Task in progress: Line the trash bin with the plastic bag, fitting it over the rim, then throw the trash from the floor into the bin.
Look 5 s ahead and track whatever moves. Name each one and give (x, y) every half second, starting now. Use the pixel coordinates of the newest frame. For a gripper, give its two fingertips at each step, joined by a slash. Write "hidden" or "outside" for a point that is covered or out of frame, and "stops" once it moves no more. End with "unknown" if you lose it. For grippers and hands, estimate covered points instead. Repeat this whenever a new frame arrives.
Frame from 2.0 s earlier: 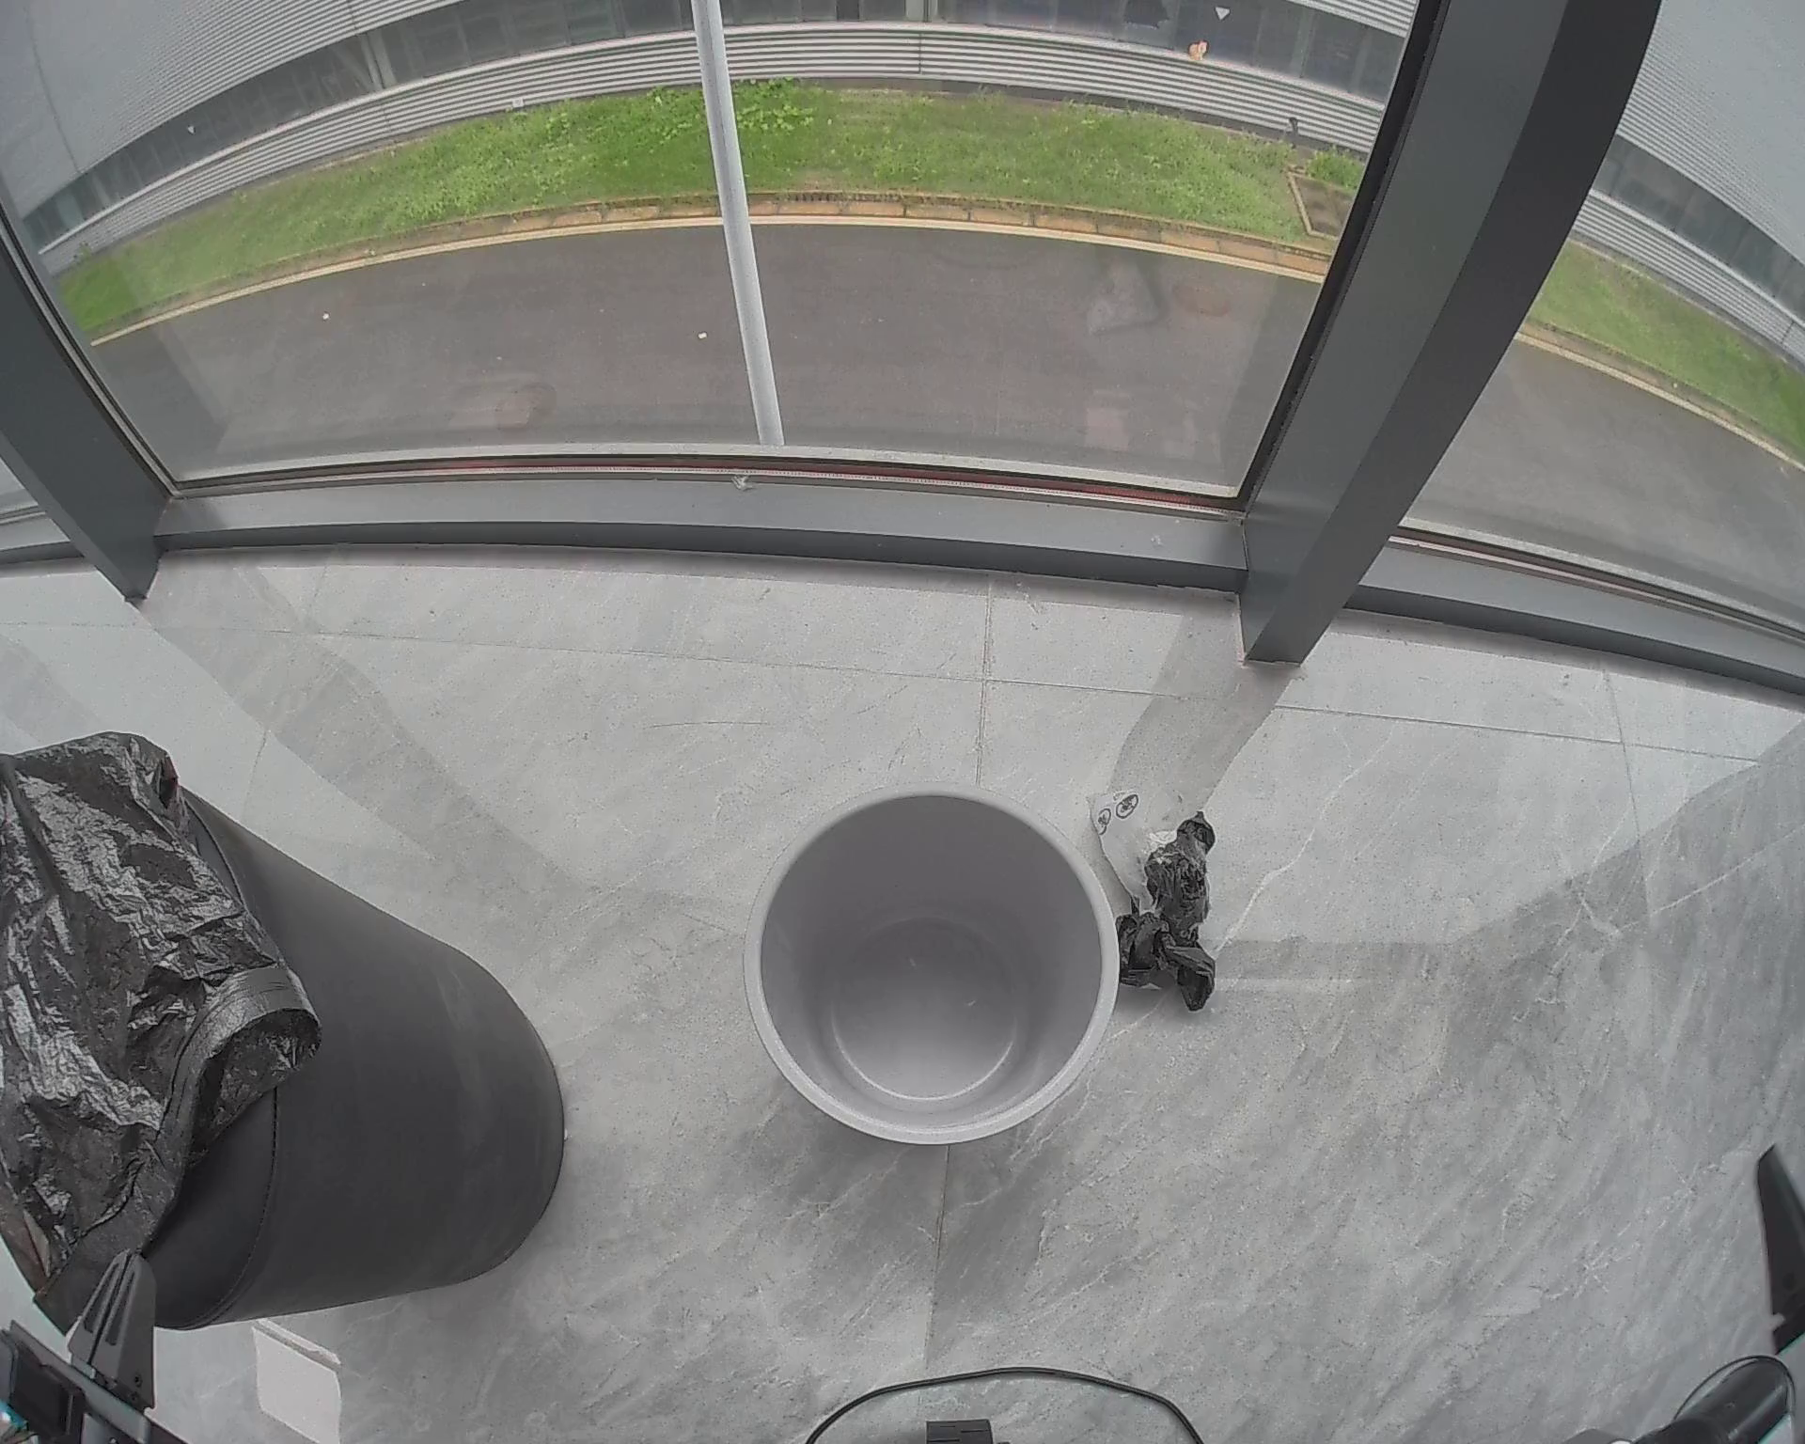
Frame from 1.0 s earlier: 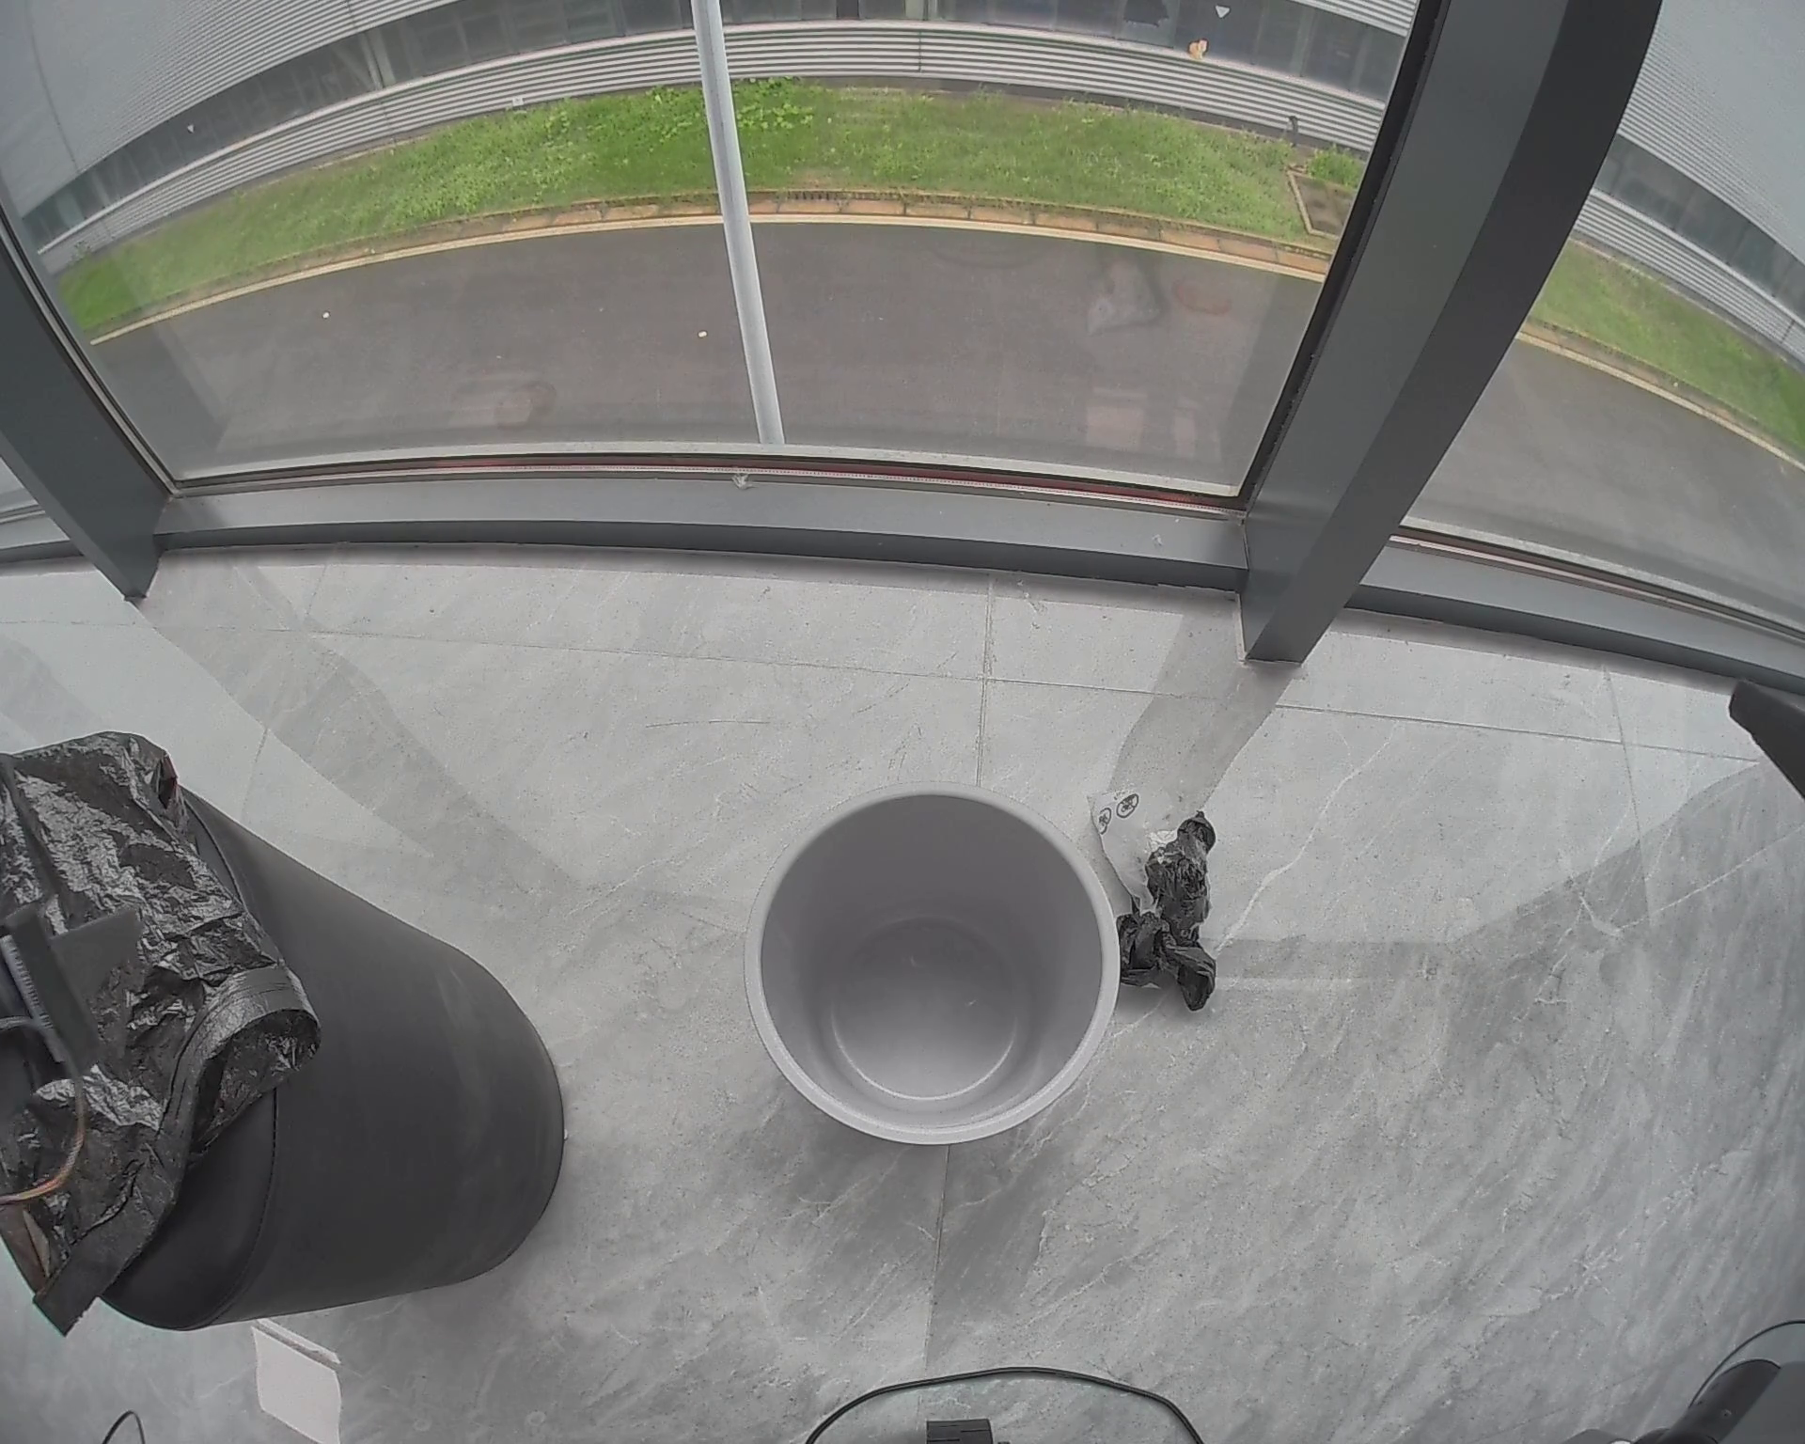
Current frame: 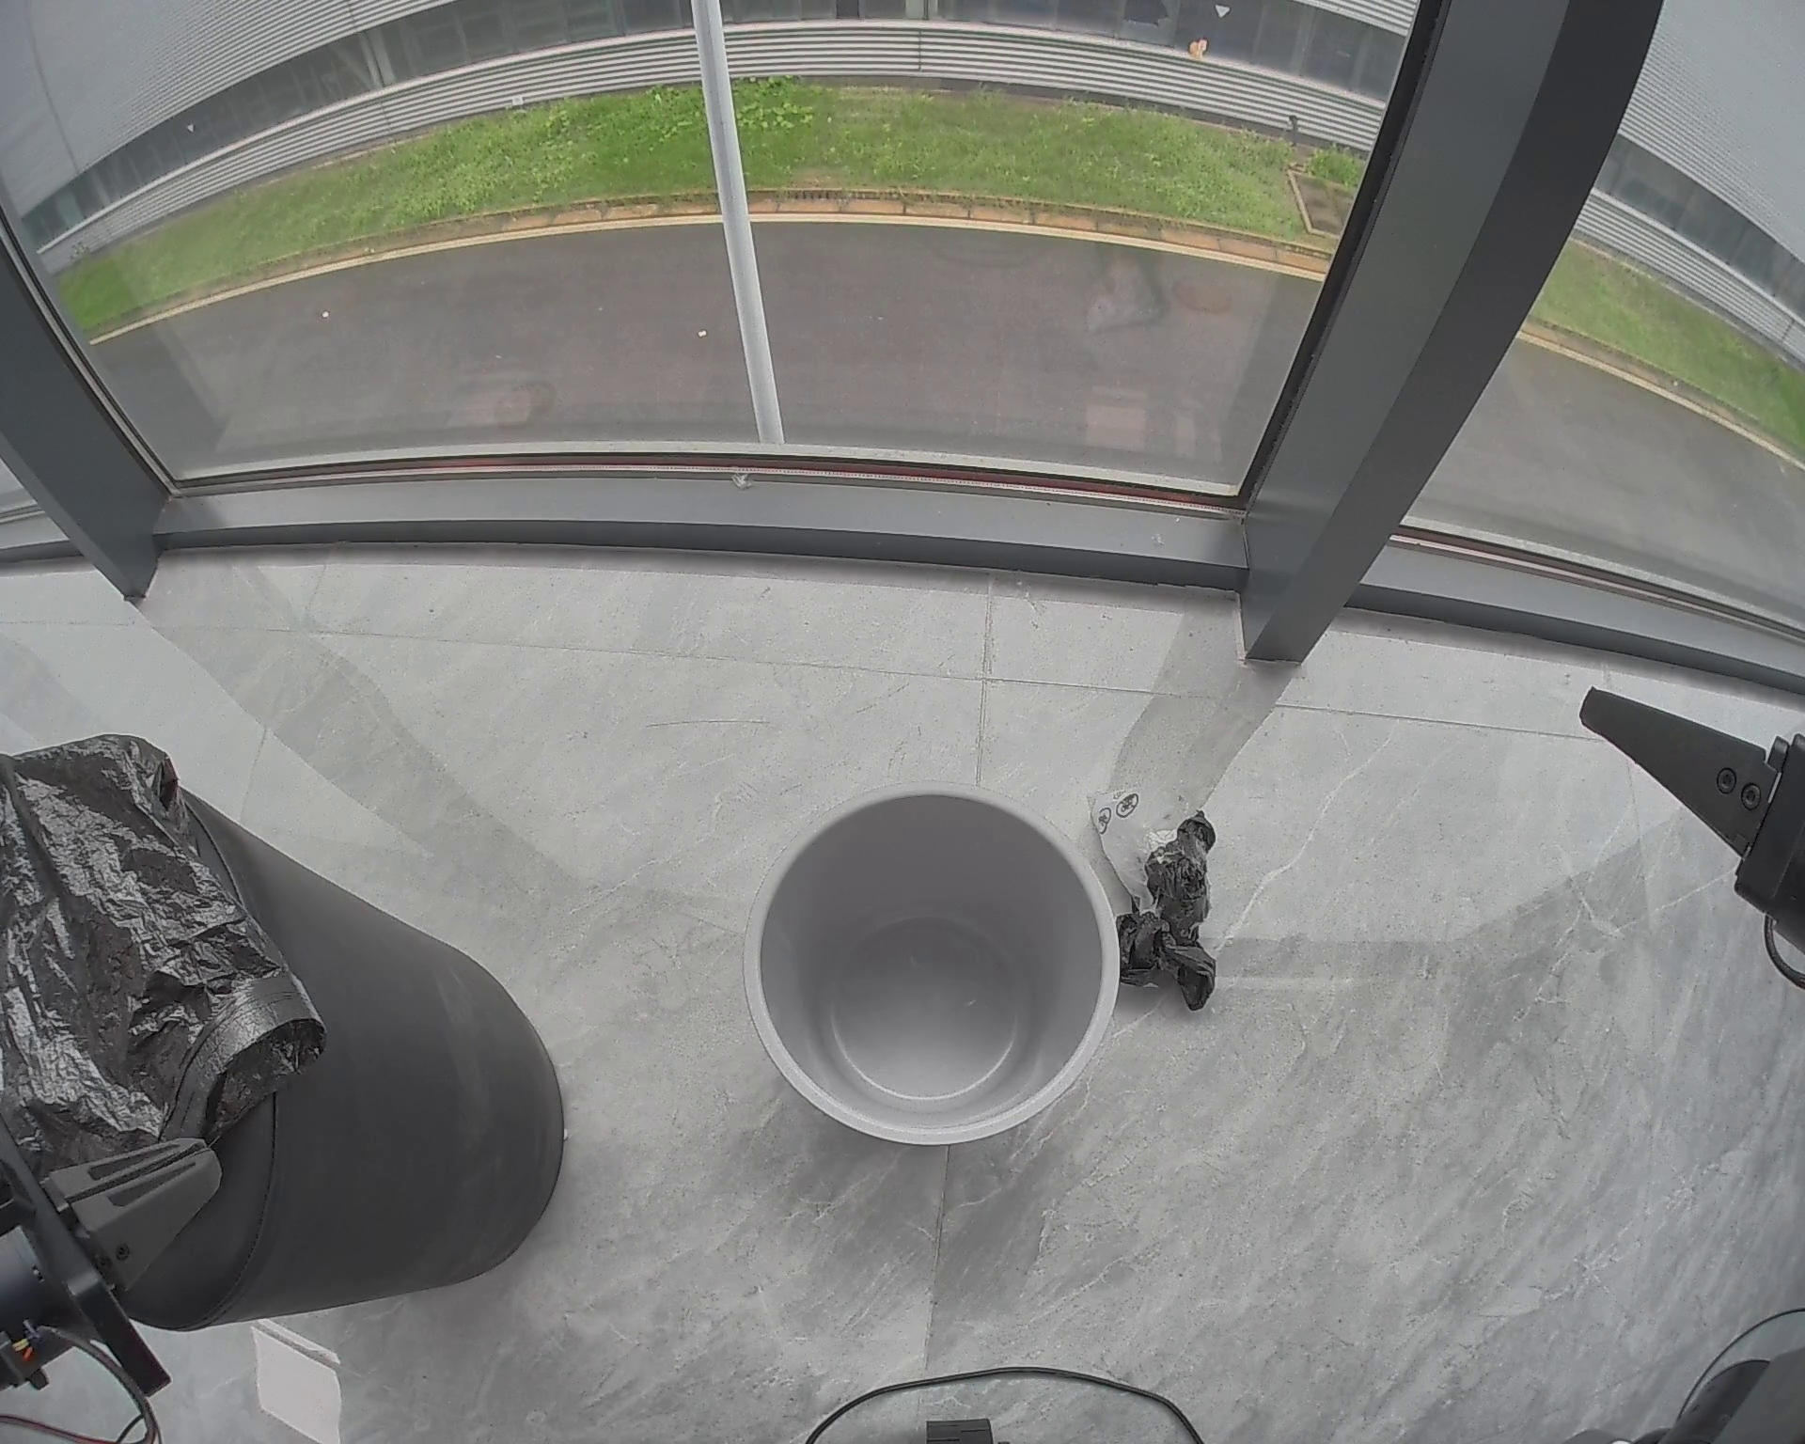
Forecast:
black plastic bin bag: (118, 1001) (118, 1001) (118, 1001) (118, 1001) (118, 1001) (113, 996) (110, 955) (226, 774) (451, 558) (550, 437) (606, 451)
robot's left gripper: (208, 1156)/(215, 1163) (143, 1088)/(293, 1250) (132, 994)/(279, 1148) (152, 921)/(294, 1055) (162, 931)/(300, 1059) (208, 966)/(230, 986) (184, 831)/(191, 833) (187, 417)/(190, 410) (349, 197)/(350, 184) (474, 68)/(474, 52) (519, 71)/(519, 54)
robot's right gripper: (1599, 701)/(1642, 748) (1594, 708)/(1638, 753) (1586, 715)/(1632, 760) (1586, 715)/(1632, 760) (1585, 716)/(1631, 760) (1586, 717)/(1632, 761) (1582, 727)/(1632, 762) (1400, 746)/(1483, 750) (1065, 814)/(1203, 774) (825, 978)/(1007, 902) (607, 1045)/(822, 967)

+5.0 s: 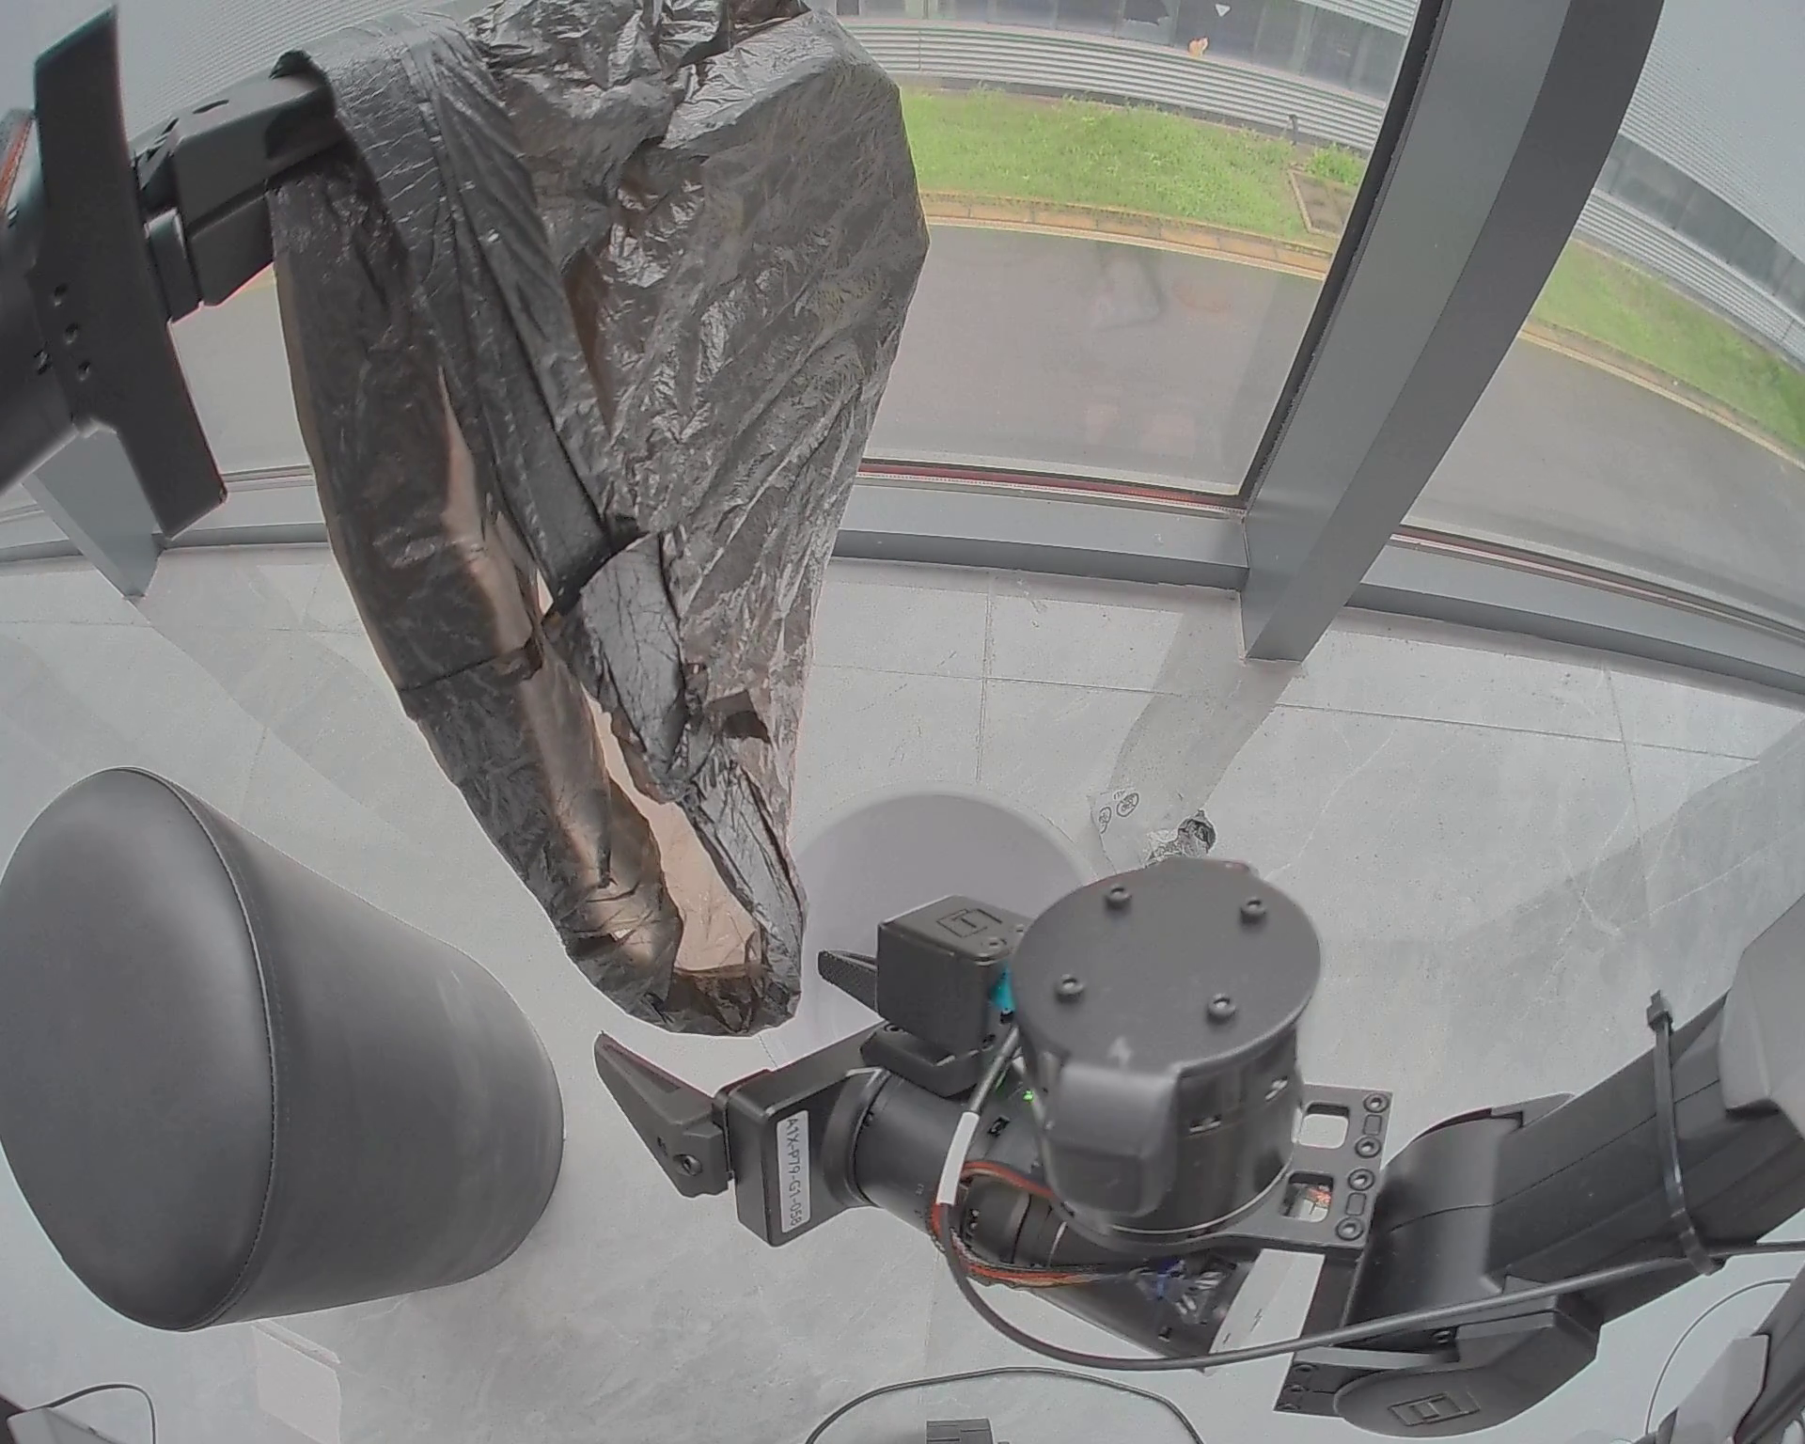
black plastic bin bag: (606, 451) (606, 417) (566, 452) (636, 650) (813, 931) (944, 1070) (991, 1101) (1008, 1104) (1001, 1074) (991, 1036) (964, 1022)
robot's left gripper: (519, 71)/(519, 54) (504, 58)/(504, 41) (494, 61)/(494, 43) (527, 376)/(527, 360) (605, 873)/(603, 865) (754, 1313)/(752, 1318) (822, 1262)/(823, 1263) (840, 1218)/(841, 1218) (890, 1201)/(892, 1200) (932, 1104)/(934, 1102) (890, 1068)/(892, 1066)
robot's right gripper: (607, 1045)/(822, 967) (661, 927)/(859, 876) (768, 894)/(776, 892) (954, 1027)/(961, 1023) (1258, 1089)/(1263, 1082) (1437, 1146)/(1439, 1139) (1318, 1127)/(1321, 1123) (1257, 1112)/(1261, 1110) (1227, 1074)/(1230, 1073) (1187, 1028)/(1191, 1028) (1116, 975)/(1120, 975)

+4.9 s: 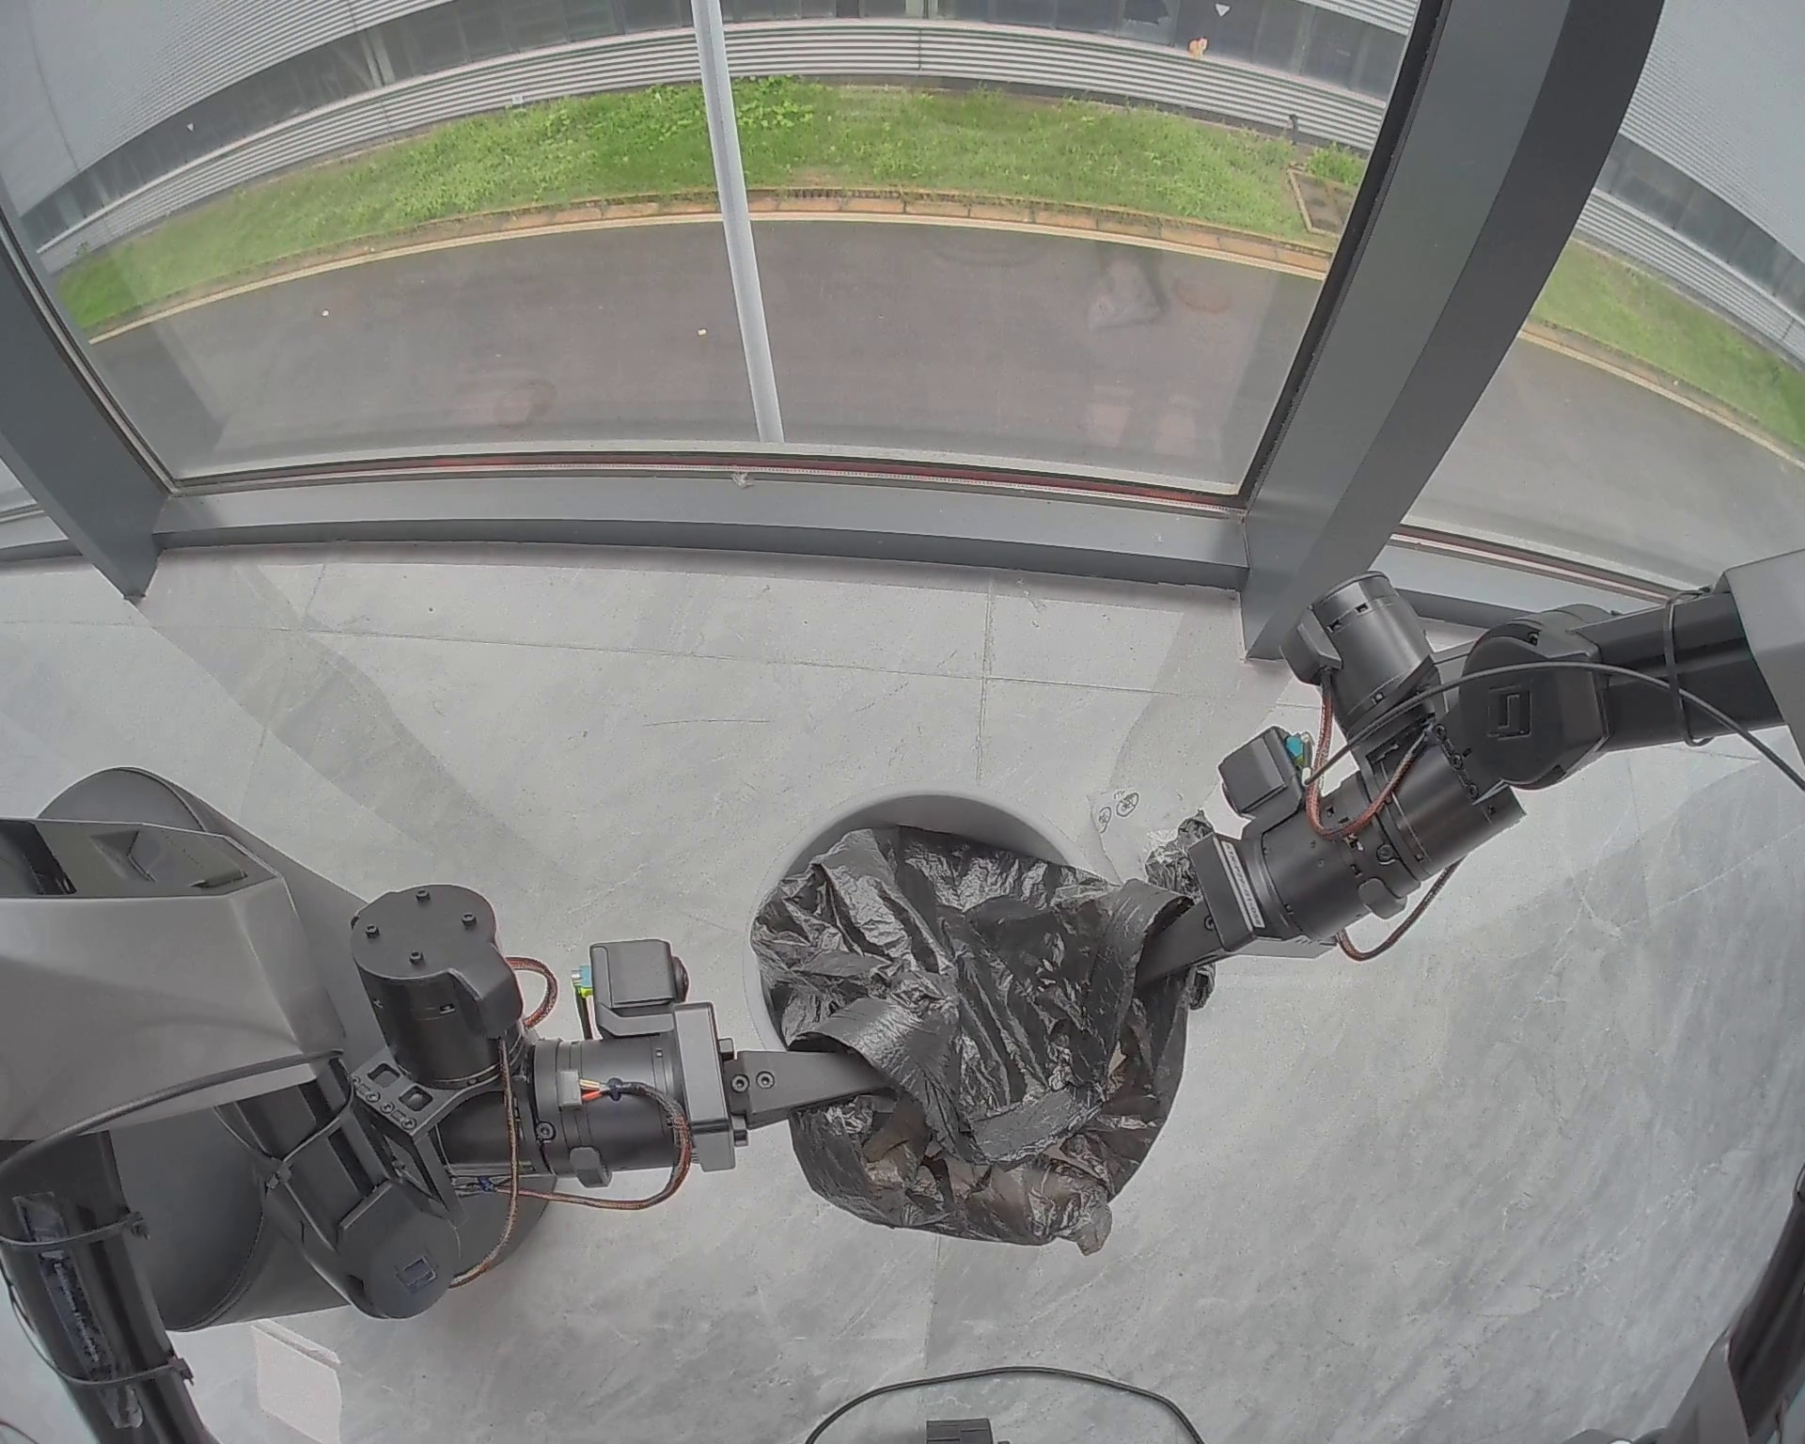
black plastic bin bag: (973, 1027) (928, 1004) (902, 996) stops
robot's left gripper: (904, 1078)/(906, 1076) (836, 999)/(836, 997) (791, 931)/(791, 929) (777, 953)/(778, 950) (808, 975)/(809, 972) (811, 968)/(812, 965) (806, 942)/(807, 939) (800, 928)/(801, 925) stops
robot's right gripper: (1131, 980)/(1135, 980) (1048, 916)/(1053, 917) (1042, 933)/(1046, 934) (1087, 982)/(1091, 982) (1104, 1016)/(1109, 1016) (1111, 990)/(1137, 992) (1074, 926)/(1184, 929) (981, 956)/(1101, 867) (916, 1094)/(1028, 974) (925, 1129)/(1030, 1008) (959, 1067)/(1003, 1020)

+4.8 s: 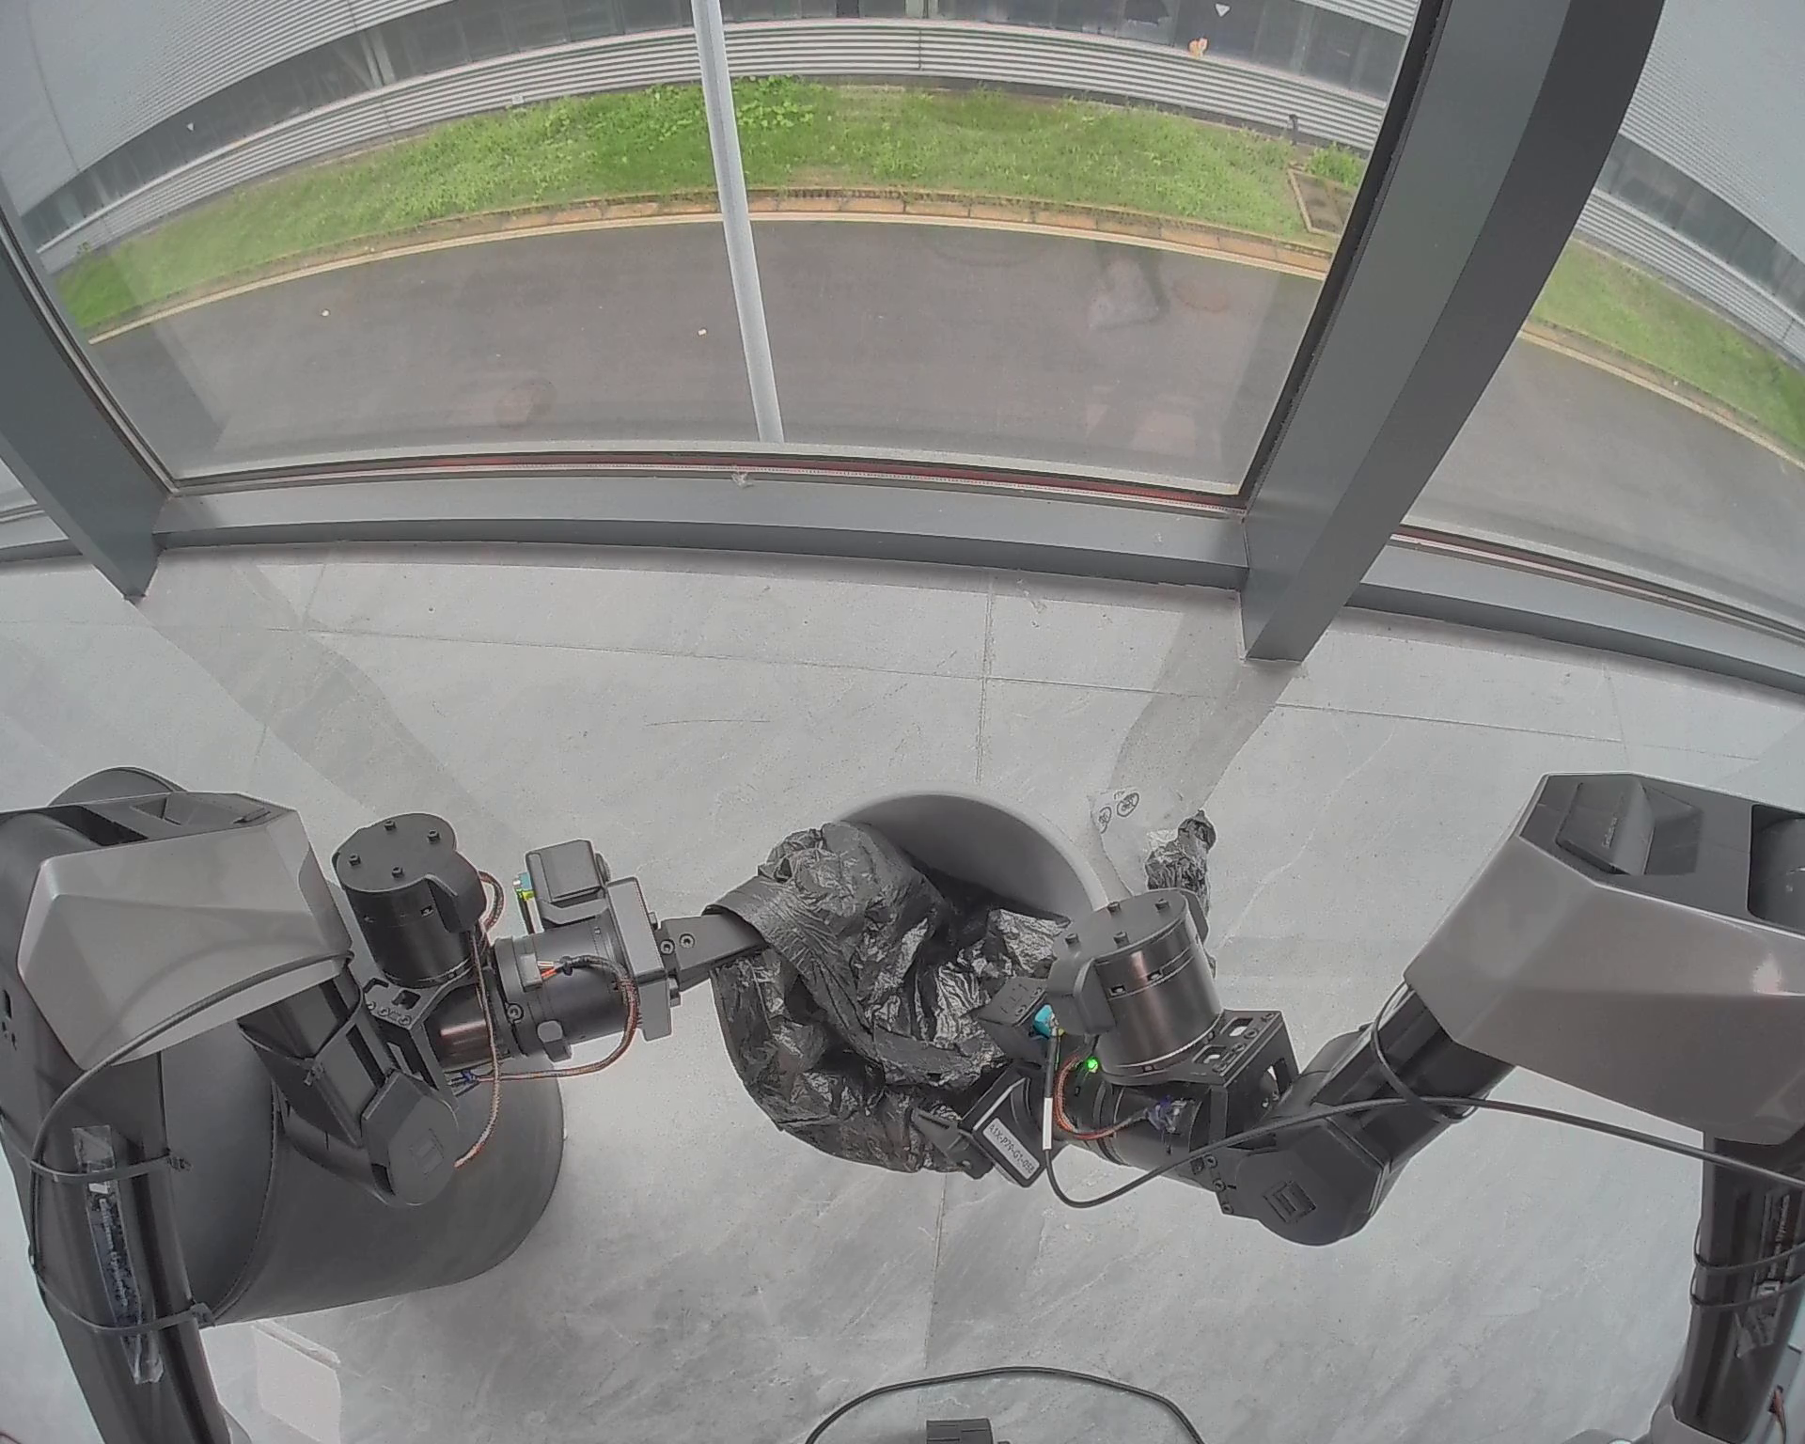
black plastic bin bag: (911, 1004) (909, 991) (909, 979) (912, 965) (917, 955) (923, 946) stops
robot's left gripper: (799, 928)/(800, 926) (799, 930)/(800, 927) (786, 950)/(787, 947) (762, 902)/(762, 900) (772, 896)/(772, 894) (756, 874)/(756, 871) (749, 894)/(757, 842) (751, 903)/(758, 850) (746, 927)/(754, 869) (670, 1017)/(696, 990) (703, 995)/(769, 982)
robot's right gripper: (925, 1113)/(1027, 1001) (986, 1017)/(991, 1012) (1047, 881)/(1052, 877) (1061, 792)/(1066, 789) (1070, 771)/(1075, 769) (1069, 767)/(1075, 764) (1018, 781)/(1120, 737) (1017, 744)/(1147, 695) (1034, 752)/(1168, 708) (1050, 749)/(1189, 713) (1088, 674)/(1231, 681)

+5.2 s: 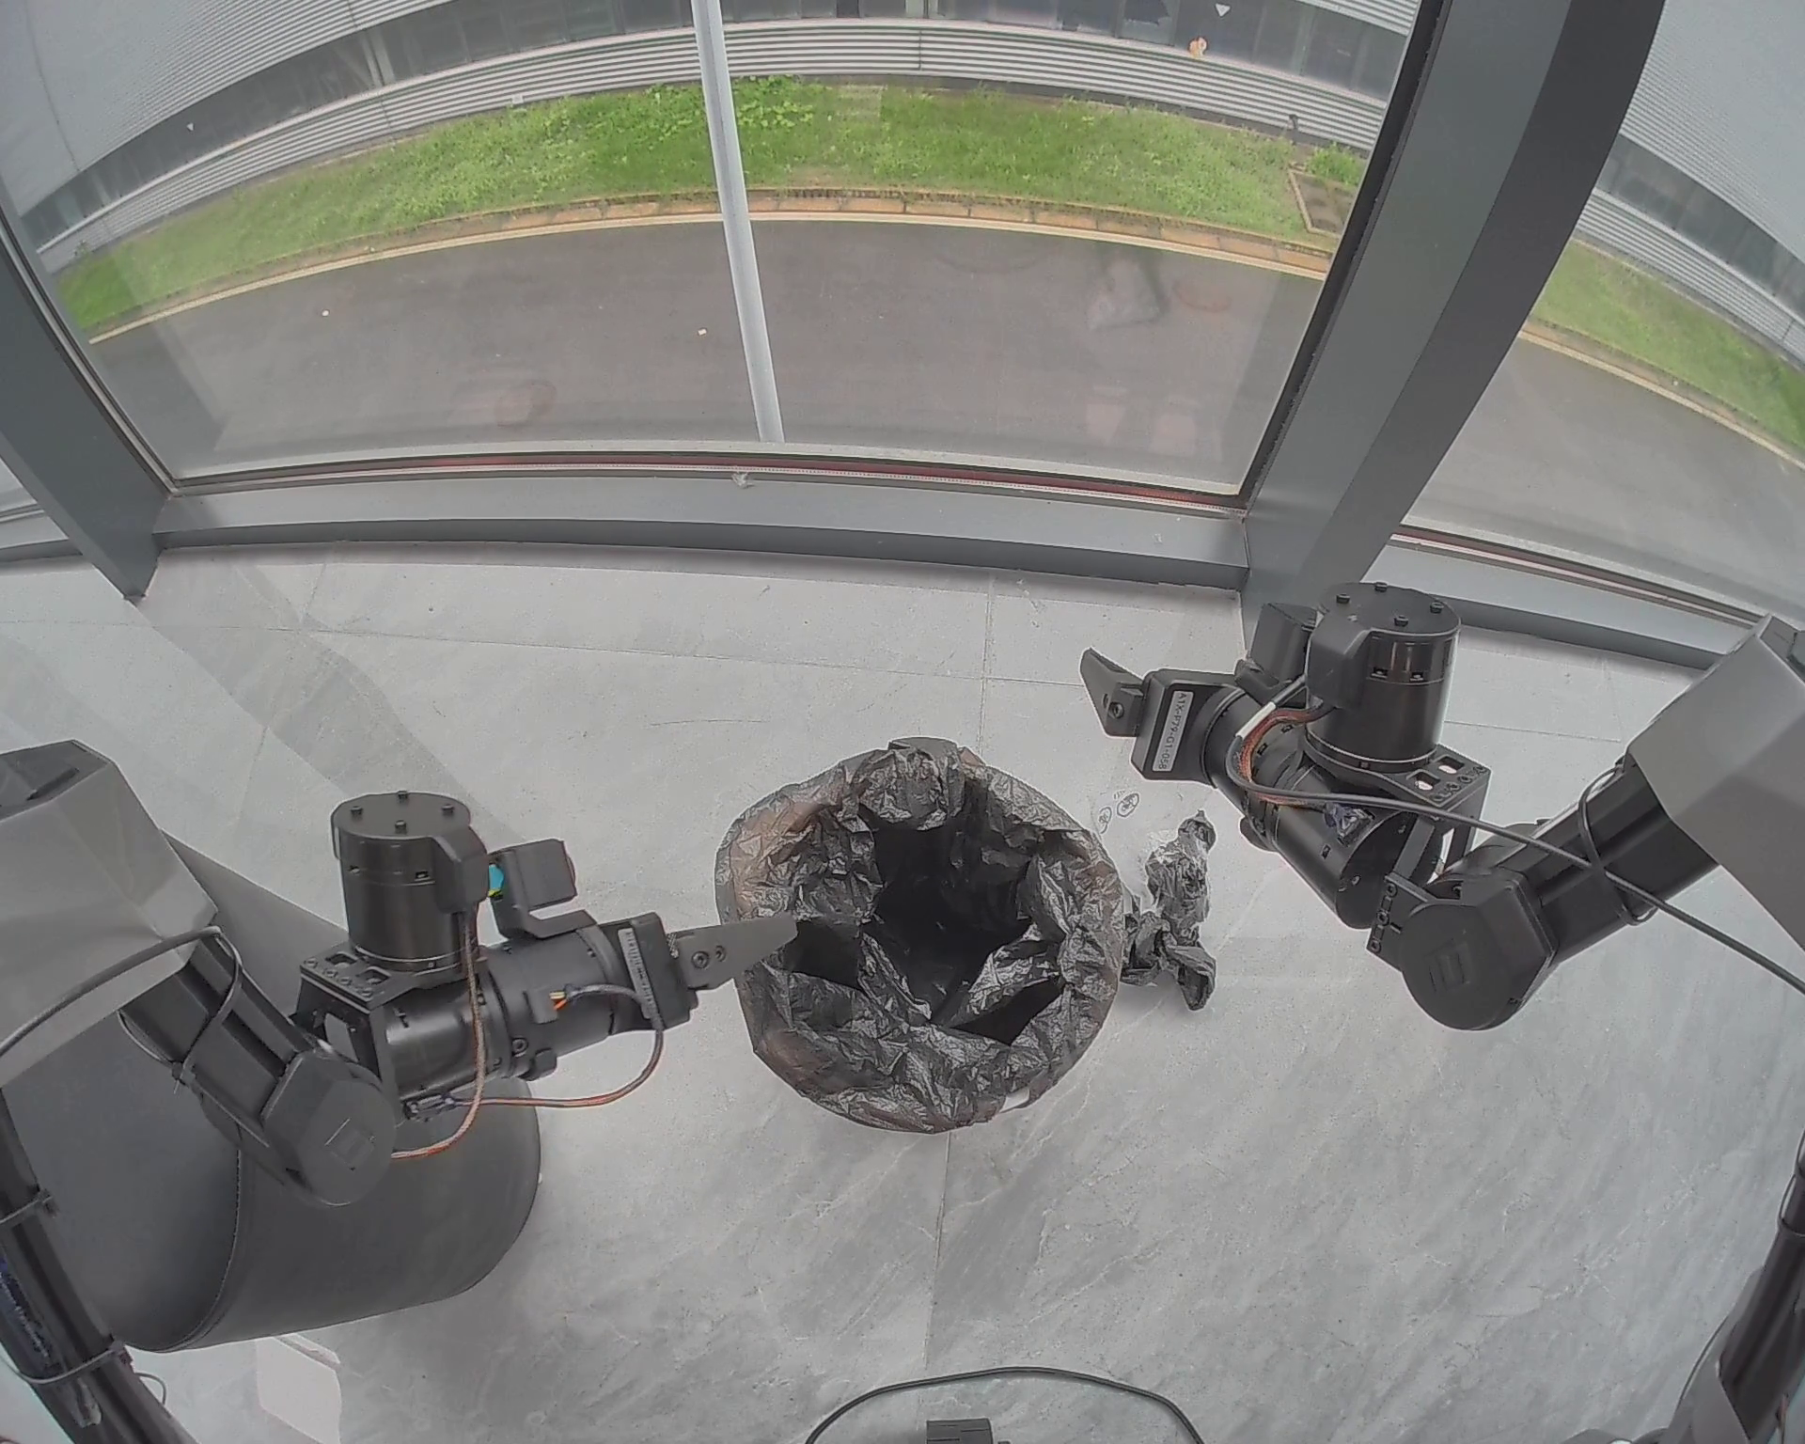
robot's left gripper: (684, 948)/(790, 931) (683, 897)/(844, 921) (686, 973)/(840, 1001) (629, 967)/(780, 983) (587, 977)/(735, 987) (589, 1014)/(730, 1019) (578, 989)/(721, 985) (477, 831)/(616, 793) (399, 775)/(523, 721) (385, 768)/(507, 712) (410, 788)/(535, 737)
robot's right gripper: (1096, 661)/(1239, 674) (1128, 632)/(1266, 657) (1139, 623)/(1276, 651) (1135, 632)/(1272, 658) (1140, 630)/(1275, 657) (1142, 633)/(1277, 660) (1141, 647)/(1274, 672) (1138, 773)/(1269, 780) (1157, 783)/(1282, 795) (1162, 908)/(1276, 910) (1161, 1013)/(1271, 1005)

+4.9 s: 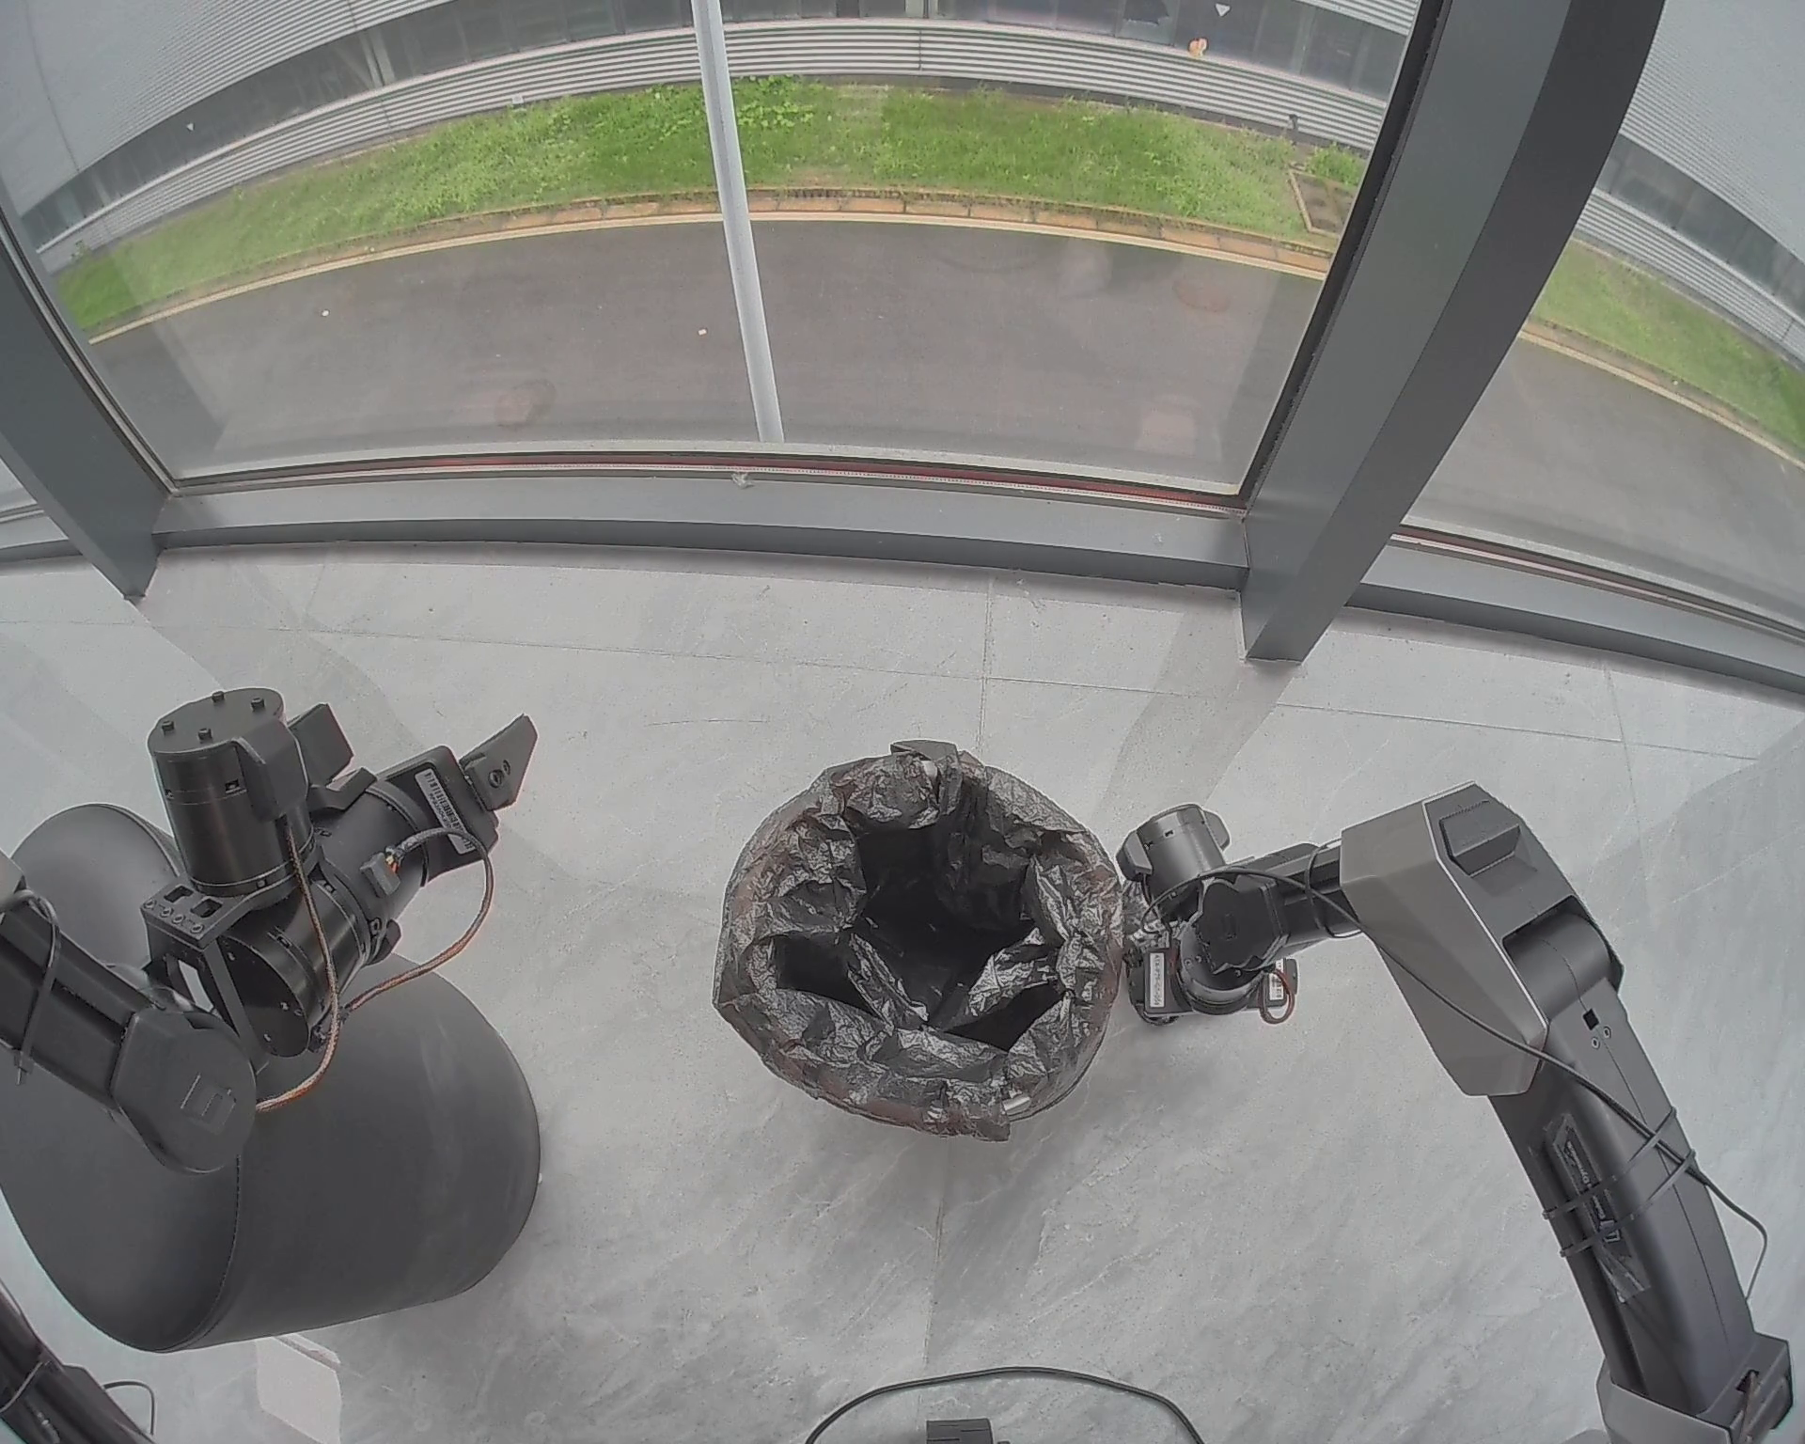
crumpled black plastic scrap: (1173, 919) (1166, 933) (1176, 920) (1190, 900) stops
robot's left gripper: (406, 786)/(531, 734) (429, 806)/(556, 759) (435, 817)/(562, 771) (436, 822)/(563, 777) (432, 808)/(559, 763) (436, 820)/(564, 776) (441, 824)/(569, 781) (445, 828)/(574, 786) (452, 833)/(582, 794) (456, 841)/(586, 803) (458, 845)/(588, 807)
robot's right gripper: (1155, 997)/(1265, 991) (1177, 1060)/(1287, 1044) (1180, 1121)/(1287, 1080) (1144, 1040)/(1241, 982) (1151, 1045)/(1213, 953) (1140, 971)/(1208, 883) (1137, 942)/(1207, 854) (1150, 903)/(1223, 815) (1165, 936)/(1238, 853) (1162, 974)/(1232, 893) (1195, 940)/(1199, 935)

